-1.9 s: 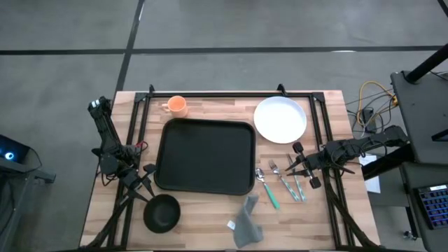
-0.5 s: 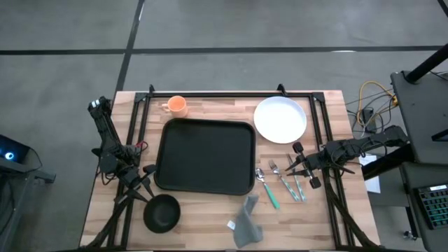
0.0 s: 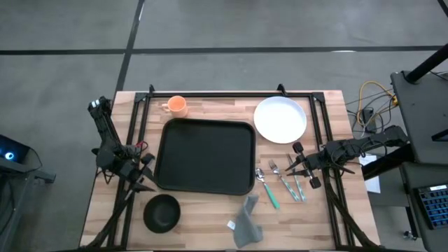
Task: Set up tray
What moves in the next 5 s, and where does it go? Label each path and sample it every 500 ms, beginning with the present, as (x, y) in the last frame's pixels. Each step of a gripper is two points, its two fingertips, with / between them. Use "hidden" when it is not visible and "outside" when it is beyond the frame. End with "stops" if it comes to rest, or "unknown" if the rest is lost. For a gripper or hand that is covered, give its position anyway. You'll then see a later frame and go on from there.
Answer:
robot's left gripper: (158, 186)/(156, 190) (152, 173)/(150, 178) (152, 156)/(151, 162) (170, 157)/(170, 163) (176, 140)/(179, 144) (167, 124)/(171, 128) (169, 125)/(172, 128) (190, 125)/(192, 129) (182, 106)/(185, 109) (186, 99)/(188, 101) (183, 102)/(185, 105)

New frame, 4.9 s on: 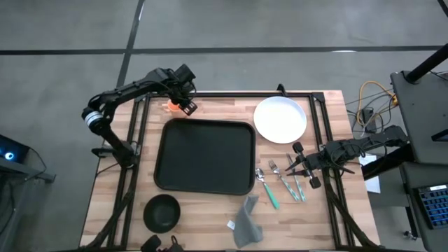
orange mug: (176, 107) (176, 107) (176, 107) (176, 106) (175, 109) (176, 123) (175, 128) stops
robot's left gripper: (184, 102)/(186, 104) (181, 104)/(184, 107) (180, 109)/(183, 111) (180, 111)/(180, 111) (178, 110)/(178, 110) (180, 128)/(180, 128) (181, 132)/(181, 132) stops

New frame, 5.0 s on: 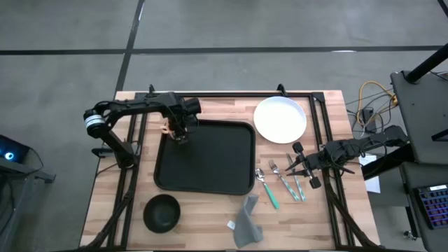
robot's left gripper: (179, 132)/(180, 135) (181, 128)/(182, 131) (184, 125)/(186, 128) (199, 140)/(199, 143) (200, 181)/(198, 185) (183, 203)/(179, 207) (165, 204)/(161, 207) (148, 197)/(144, 200) (143, 196)/(139, 199) (153, 194)/(149, 197) (155, 194)/(151, 198)

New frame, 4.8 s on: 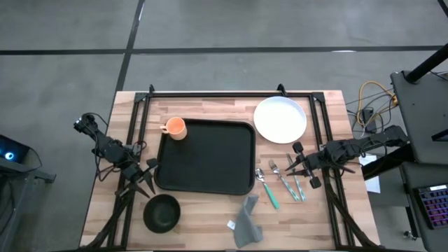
robot's right gripper: (286, 174)/(285, 172) (286, 174)/(285, 172) (288, 172)/(287, 169) (304, 158)/(304, 154) (307, 115)/(309, 112) (297, 123)/(299, 121) (284, 139)/(285, 137) (279, 141)/(279, 139) (276, 143)/(278, 138) (271, 145)/(272, 137) (271, 145)/(273, 137)

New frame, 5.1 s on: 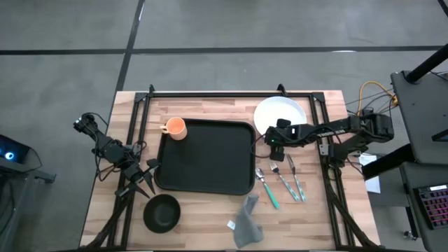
white plate: (280, 120) (281, 119) (277, 115) (264, 118) (252, 124) (240, 130) (224, 139) (208, 149) (193, 159) (190, 160) (186, 160)
robot's right gripper: (271, 144)/(273, 136) (273, 141)/(273, 139) (272, 137)/(272, 137) (264, 139)/(264, 139) (255, 146)/(255, 146) (250, 154)/(250, 154) (239, 161)/(239, 161) (223, 171)/(223, 171) (211, 178)/(211, 178) (207, 179)/(207, 179) (202, 179)/(202, 179)

